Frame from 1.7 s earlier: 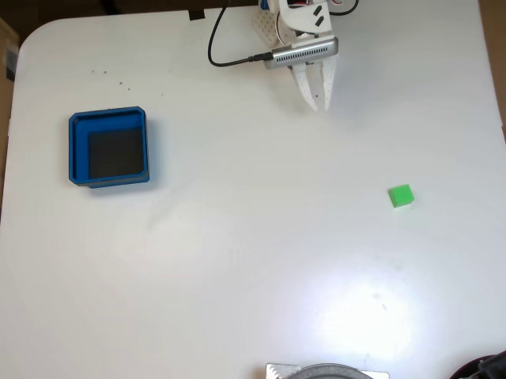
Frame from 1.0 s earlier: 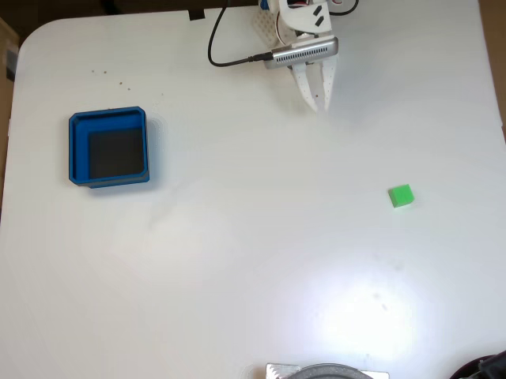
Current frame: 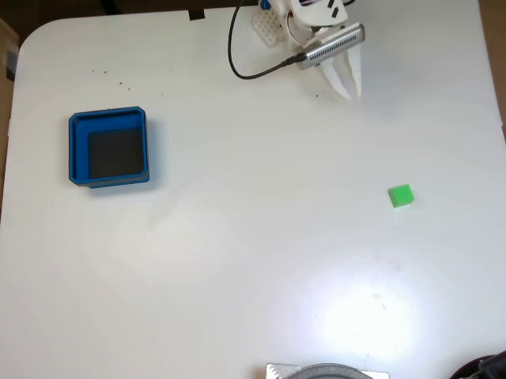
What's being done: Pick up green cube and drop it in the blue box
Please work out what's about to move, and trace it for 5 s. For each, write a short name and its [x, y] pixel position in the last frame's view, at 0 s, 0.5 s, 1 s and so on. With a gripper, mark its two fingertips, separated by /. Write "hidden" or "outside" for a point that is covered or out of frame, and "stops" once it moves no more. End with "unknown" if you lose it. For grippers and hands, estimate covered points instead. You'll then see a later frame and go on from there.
gripper: [355, 99]/[353, 100] [361, 96]/[359, 97] [365, 95]/[363, 96] [397, 106]/[395, 107] [418, 139]/[416, 140] [412, 137]/[409, 138] [410, 139]/[407, 140] [410, 139]/[402, 142] [410, 139]/[398, 145] stops

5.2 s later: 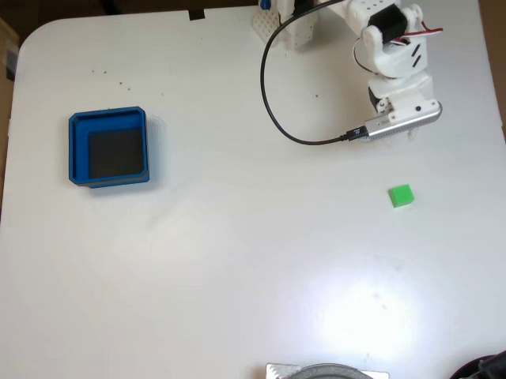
green cube: [401, 196] [401, 196] [401, 196] [401, 196] [401, 196] [401, 196] [401, 196] [401, 196] [401, 196] [402, 188] [403, 169]
gripper: [410, 140]/[398, 145] [414, 157]/[403, 162] [414, 172]/[403, 177] [416, 181]/[397, 190] [417, 190]/[397, 199] [418, 194]/[399, 203] [418, 196]/[399, 205] [417, 196]/[405, 202] [414, 198]/[405, 202] [411, 194]/[402, 198] [415, 167]/[406, 172]

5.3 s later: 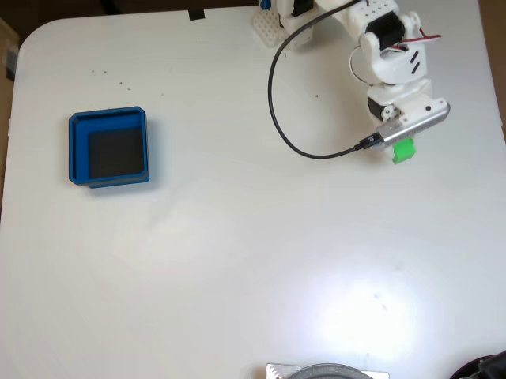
green cube: [403, 151] [343, 146] [282, 141] [214, 119] [157, 100] [130, 119] [105, 133] [99, 135] [99, 135] [110, 149] [117, 158]
gripper: [412, 148]/[404, 153] [391, 120]/[382, 125] [299, 142]/[288, 143] [223, 132]/[212, 129] [163, 106]/[154, 100] [144, 134]/[136, 128] [101, 145]/[94, 138] [101, 145]/[94, 139] [101, 145]/[94, 139] [101, 146]/[90, 135] [101, 146]/[89, 135]

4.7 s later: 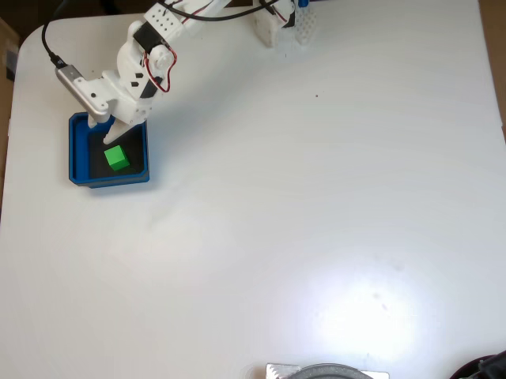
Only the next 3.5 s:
gripper: [101, 146]/[90, 135] [100, 145]/[88, 134] [112, 128]/[99, 118] [204, 138]/[189, 132] [268, 123]/[260, 122] [311, 112]/[309, 112] [321, 110]/[319, 110] [325, 110]/[323, 111]

